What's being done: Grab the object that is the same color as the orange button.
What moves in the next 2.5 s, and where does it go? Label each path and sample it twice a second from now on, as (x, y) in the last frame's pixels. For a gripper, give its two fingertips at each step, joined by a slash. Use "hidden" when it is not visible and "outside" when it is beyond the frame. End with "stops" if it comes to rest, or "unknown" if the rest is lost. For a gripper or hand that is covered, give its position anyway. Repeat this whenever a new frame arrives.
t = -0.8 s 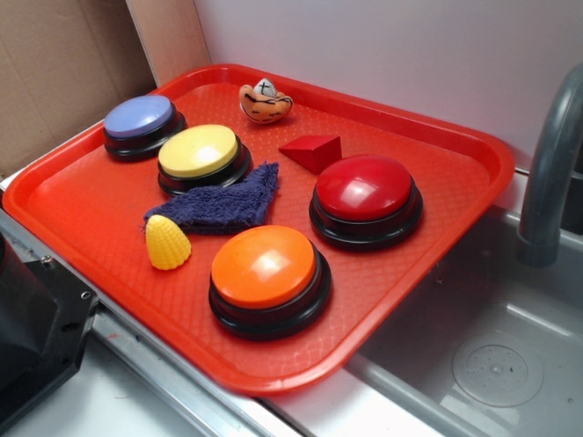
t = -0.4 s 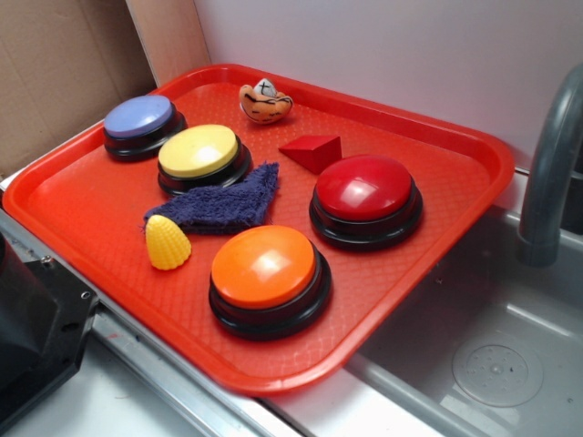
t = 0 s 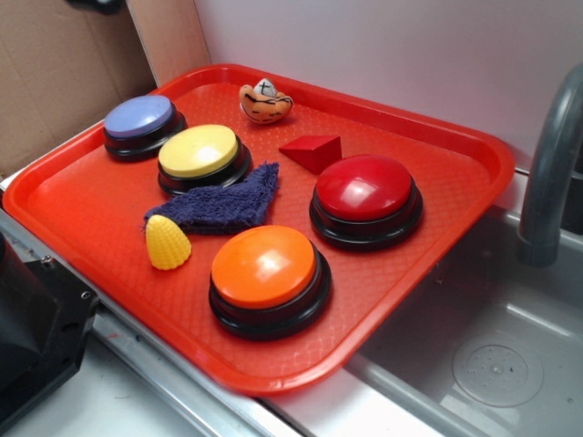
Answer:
robot's right gripper: (62, 4)/(116, 15) (106, 63)/(159, 73) (189, 66)/(241, 75) (232, 62)/(283, 69) (238, 102)/(287, 112) (257, 108)/(297, 111)

